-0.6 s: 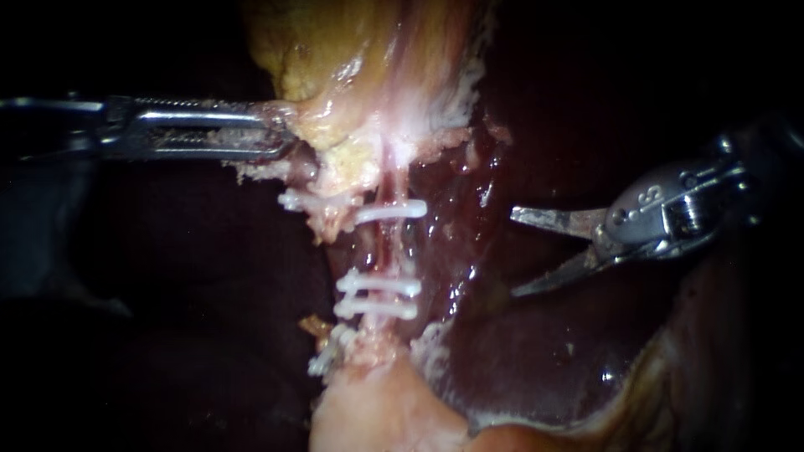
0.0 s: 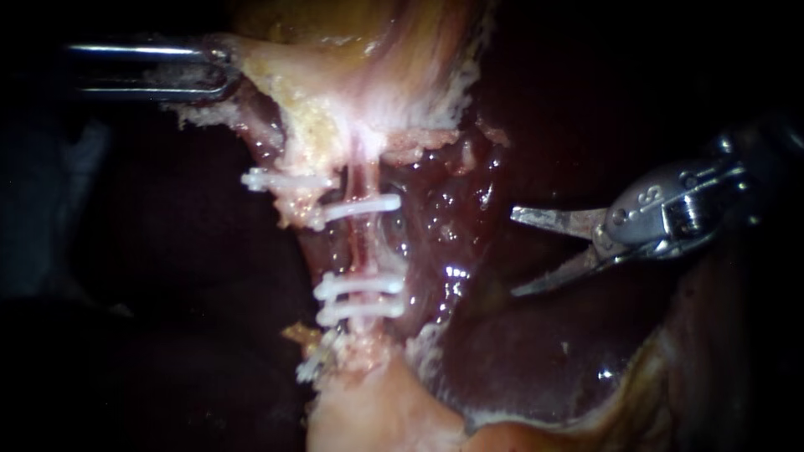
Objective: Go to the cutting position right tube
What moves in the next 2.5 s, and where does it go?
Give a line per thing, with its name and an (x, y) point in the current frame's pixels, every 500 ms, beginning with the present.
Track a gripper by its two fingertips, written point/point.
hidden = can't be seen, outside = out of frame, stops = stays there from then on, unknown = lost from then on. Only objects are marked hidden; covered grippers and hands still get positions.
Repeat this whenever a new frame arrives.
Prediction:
right gripper: (511, 213)/(511, 294) (450, 211)/(446, 287) (390, 222)/(371, 288) (334, 228)/(311, 288) (279, 224)/(267, 283) (256, 230)/(251, 293)

